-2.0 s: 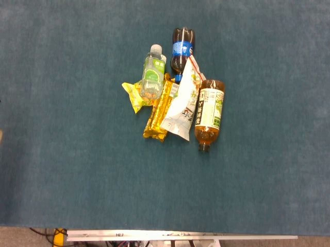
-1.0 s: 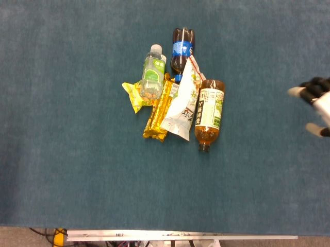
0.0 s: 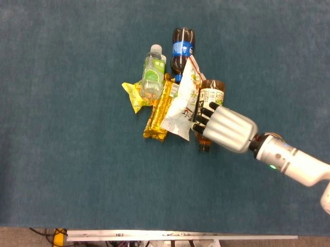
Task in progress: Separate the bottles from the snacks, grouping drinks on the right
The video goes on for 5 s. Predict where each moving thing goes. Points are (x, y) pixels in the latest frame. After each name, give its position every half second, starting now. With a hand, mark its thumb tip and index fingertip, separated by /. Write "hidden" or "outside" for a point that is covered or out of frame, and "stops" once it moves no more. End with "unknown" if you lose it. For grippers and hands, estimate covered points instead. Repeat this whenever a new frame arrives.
brown tea bottle: (209, 113) (209, 113) (219, 108) (246, 92) (256, 84) stops
white snack bag: (185, 100) (185, 100) (185, 100) (185, 100) (185, 100) (185, 100) (185, 101) (187, 101) (179, 106) (154, 120) (133, 129)
right robot hand: (212, 138)/(190, 125) (210, 135)/(189, 130) (217, 132)/(196, 126) (242, 114)/(222, 105) (242, 109)/(220, 93) (214, 111)/(190, 91) (192, 109)/(171, 95) (189, 108)/(170, 96) (181, 112)/(164, 99) (162, 124)/(142, 110) (155, 127)/(128, 102)

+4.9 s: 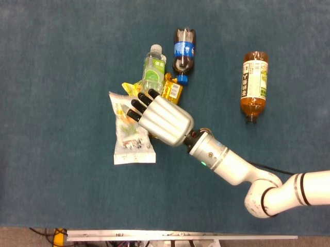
white snack bag: (133, 129) (133, 129) (133, 129) (133, 129) (133, 129) (128, 136) (115, 150) (111, 150) stops
left robot hand: outside outside (14, 143)/(20, 97) (75, 134)/(98, 97) (101, 134)/(127, 100) (115, 136)/(138, 110) (104, 138)/(122, 119) (94, 118)/(112, 91) (112, 107)/(132, 76) (130, 137)/(157, 109) (115, 135)/(138, 105)
right robot hand: (151, 131)/(123, 107) (174, 111)/(147, 85) (253, 93)/(224, 52) (305, 96)/(282, 50) (321, 94)/(304, 48) (329, 92)/(319, 46) (329, 91)/(321, 45) (329, 91)/(322, 45) (329, 95)/(321, 49) (329, 98)/(319, 52) (298, 119)/(270, 80)

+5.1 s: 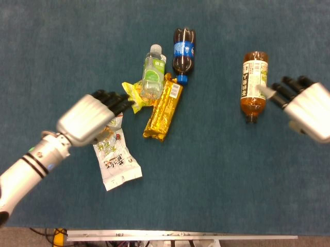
gold biscuit pack: (163, 109) (163, 109) (163, 109) (164, 109) (165, 111) (163, 122) (159, 148) (161, 161) stops
left robot hand: (110, 133)/(133, 103) (53, 116)/(65, 72) (35, 125)/(43, 79) (28, 132)/(35, 85) (34, 136)/(43, 90) (40, 137)/(51, 91) (42, 135)/(53, 90) (45, 130)/(57, 86) (47, 128)/(59, 83) (47, 129)/(60, 85) (62, 122)/(78, 79)
right robot hand: (290, 124)/(258, 87) (217, 131)/(186, 112) (177, 129)/(147, 116) (166, 126)/(138, 113) (166, 126)/(143, 117) (167, 135)/(143, 127) (166, 159)/(141, 153) (169, 159)/(141, 146) (180, 130)/(151, 112) (192, 99)/(164, 76) (212, 85)/(183, 59)

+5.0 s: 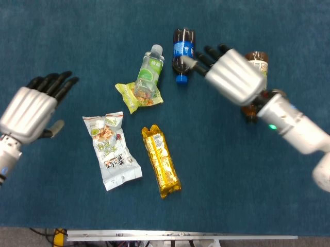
clear bottle with green label: (150, 73) (150, 73) (150, 73) (150, 73) (150, 73) (152, 83) (155, 93) (156, 93) (160, 95) (170, 98) (170, 98)
left robot hand: (62, 122)/(78, 79) (99, 105)/(121, 67) (120, 98)/(147, 64) (129, 103)/(158, 76) (122, 108)/(152, 82) (117, 120)/(148, 94) (116, 121)/(145, 94) (117, 110)/(139, 80) (129, 135)/(155, 107) (133, 145)/(161, 117) (113, 113)/(136, 83)
right robot hand: (212, 85)/(183, 59) (276, 90)/(246, 48) (297, 94)/(271, 48) (302, 96)/(278, 51) (303, 98)/(279, 51) (304, 98)/(281, 51) (306, 98)/(284, 51) (305, 99)/(283, 52) (305, 99)/(283, 52) (306, 99)/(285, 52) (307, 100)/(286, 53)

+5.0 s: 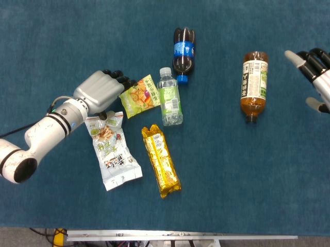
yellow-green snack bag: (139, 96) (137, 98) (127, 108) (124, 110) stops
clear bottle with green label: (170, 98) (170, 98) (170, 98) (170, 98) (170, 98) (170, 98) (170, 98) (170, 98) (175, 98) (183, 106) (208, 111)
cola bottle with blue label: (184, 54) (184, 54) (184, 54) (184, 54) (184, 54) (184, 54) (184, 54) (184, 54) (187, 54) (195, 54) (195, 54)
left robot hand: (113, 113)/(136, 83) (113, 115)/(135, 91) (106, 123)/(124, 102) (86, 104)/(105, 80) (42, 85)/(54, 51) (22, 92)/(30, 57) (19, 95)/(26, 59) (16, 96)/(23, 60) (10, 98)/(17, 62) (19, 98)/(26, 62) (30, 97)/(39, 62)
right robot hand: (307, 100)/(286, 53) (310, 99)/(290, 51) (308, 99)/(289, 51) (287, 106)/(260, 62) (233, 113)/(202, 91) (193, 119)/(164, 104) (180, 117)/(152, 101) (174, 117)/(141, 107) (178, 114)/(153, 108) (186, 121)/(161, 116) (212, 125)/(187, 119)

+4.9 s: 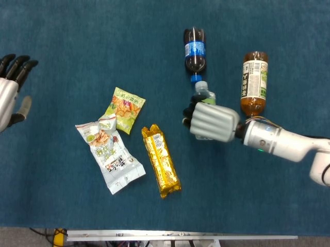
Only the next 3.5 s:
clear bottle with green label: (205, 112) (221, 104) (231, 89) (229, 83) stops
left robot hand: (28, 97)/(37, 62) (35, 97)/(45, 63) (37, 97)/(47, 63) (39, 96)/(49, 62) (31, 93)/(41, 58) (18, 89)/(24, 53) (3, 101)/(6, 65) (1, 123)/(0, 85)
right robot hand: (209, 127)/(184, 121) (223, 117)/(199, 110) (232, 102)/(209, 91) (230, 92)/(209, 79) (240, 73)/(221, 56) (329, 54)/(318, 36) outside outside

